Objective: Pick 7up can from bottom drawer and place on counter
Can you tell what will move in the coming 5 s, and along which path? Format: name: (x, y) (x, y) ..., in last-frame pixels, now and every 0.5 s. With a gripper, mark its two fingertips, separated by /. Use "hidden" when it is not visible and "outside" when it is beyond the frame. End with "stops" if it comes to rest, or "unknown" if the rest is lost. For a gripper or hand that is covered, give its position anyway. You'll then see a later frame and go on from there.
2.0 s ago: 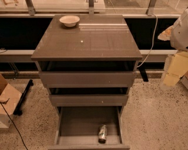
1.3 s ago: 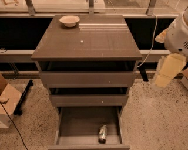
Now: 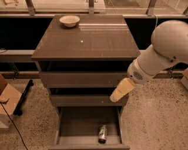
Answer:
robot gripper: (113, 100)/(134, 70) (111, 102)/(132, 76) (107, 104)/(129, 82) (103, 106)/(125, 90) (100, 109)/(122, 97) (99, 112)/(120, 102) (100, 113)/(121, 105) (96, 114)/(117, 108) (93, 115)/(114, 113) (92, 117)/(113, 118) (91, 118)/(112, 121)

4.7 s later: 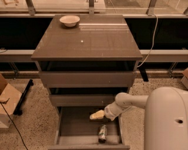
green and silver 7up can: (103, 134) (103, 134) (103, 134) (103, 134) (103, 134) (102, 134) (100, 134) (101, 134) (102, 133) (103, 130) (108, 125)
robot gripper: (91, 118)/(112, 120) (91, 119)/(112, 122) (90, 119)/(111, 124) (90, 121)/(110, 126) (89, 122)/(109, 129) (91, 126)/(109, 132) (96, 131)/(106, 134) (97, 132)/(106, 134) (98, 129)/(107, 132) (99, 126)/(108, 129) (104, 122)/(111, 125)

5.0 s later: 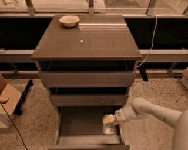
green and silver 7up can: (108, 125) (114, 116) (118, 103) (120, 81) (120, 71) (119, 66) (118, 62) (116, 54) (115, 45) (115, 38) (114, 38)
robot gripper: (104, 122)/(111, 125) (109, 113)/(114, 115) (112, 101)/(116, 101) (113, 81)/(116, 78) (112, 71)/(116, 67) (112, 67)/(115, 63) (111, 62)/(114, 58) (110, 54)/(113, 49) (110, 44)/(113, 40) (110, 38)/(113, 34) (109, 37)/(112, 33)

